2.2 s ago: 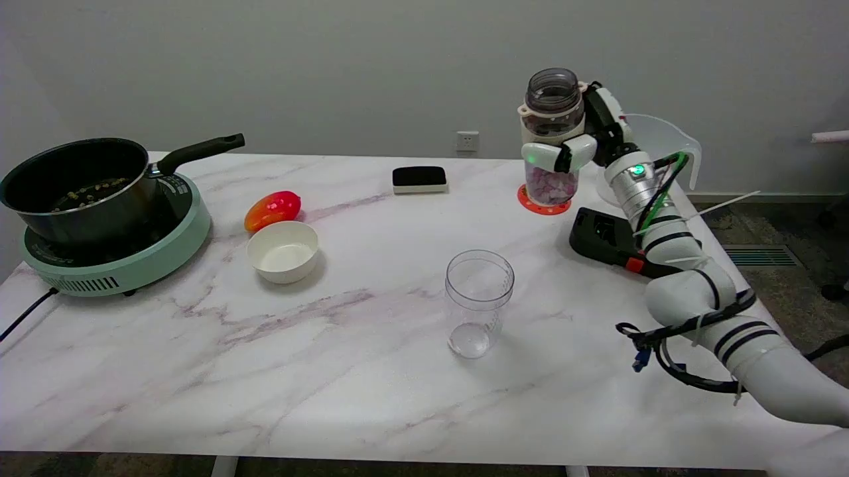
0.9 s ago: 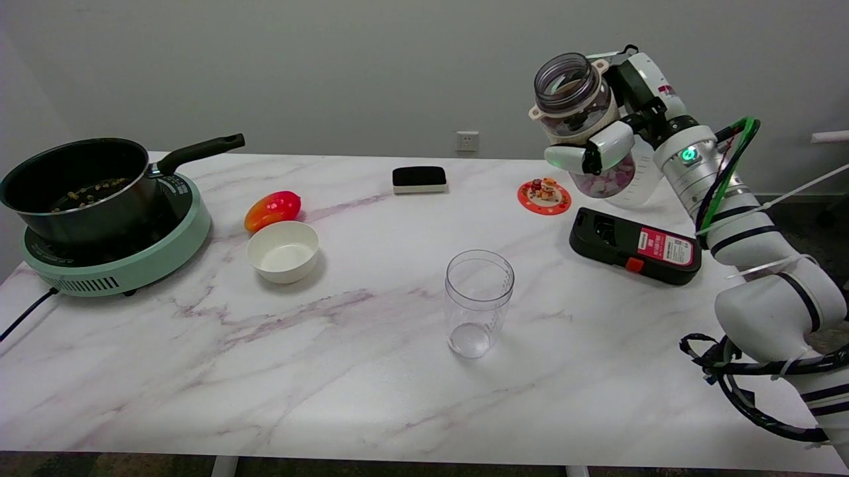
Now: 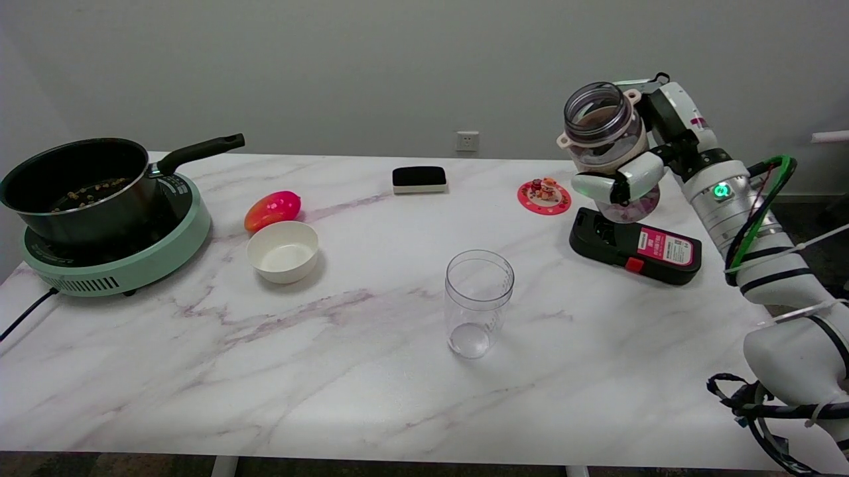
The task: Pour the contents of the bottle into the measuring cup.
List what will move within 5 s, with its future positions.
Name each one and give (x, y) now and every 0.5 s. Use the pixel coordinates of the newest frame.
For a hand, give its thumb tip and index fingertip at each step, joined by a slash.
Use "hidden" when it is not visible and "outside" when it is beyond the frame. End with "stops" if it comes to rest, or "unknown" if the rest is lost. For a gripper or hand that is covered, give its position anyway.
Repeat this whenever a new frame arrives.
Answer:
clear bottle with beige sleeve: (612, 151) (615, 157) (599, 181) (585, 203) (584, 207) (579, 205) (574, 204) (567, 202) (560, 200) (556, 197) (555, 192)
white five-fingered robot hand: (574, 183)/(574, 136) (577, 194)/(574, 142) (562, 220)/(555, 165) (553, 246)/(544, 186) (556, 250)/(545, 188) (553, 250)/(539, 189) (548, 249)/(531, 189) (543, 248)/(524, 190) (539, 249)/(516, 192) (537, 249)/(510, 193) (538, 247)/(508, 193)

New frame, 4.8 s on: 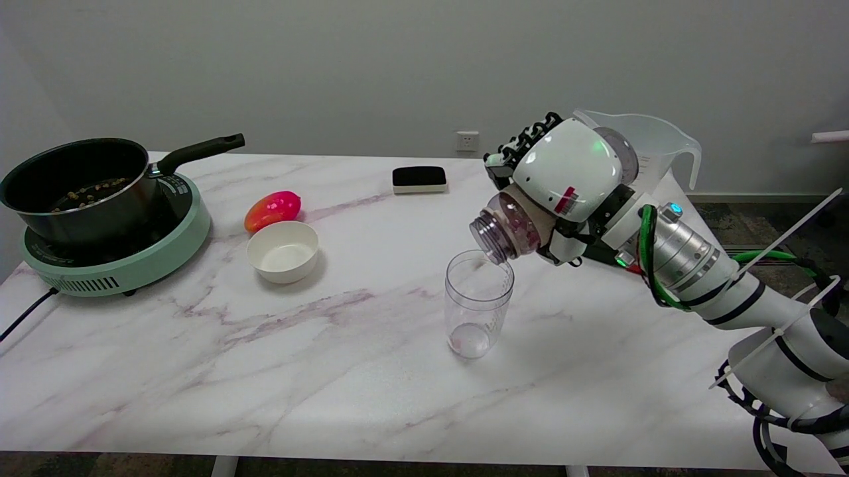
clear bottle with beige sleeve: (554, 193) (556, 189) (560, 182) stops

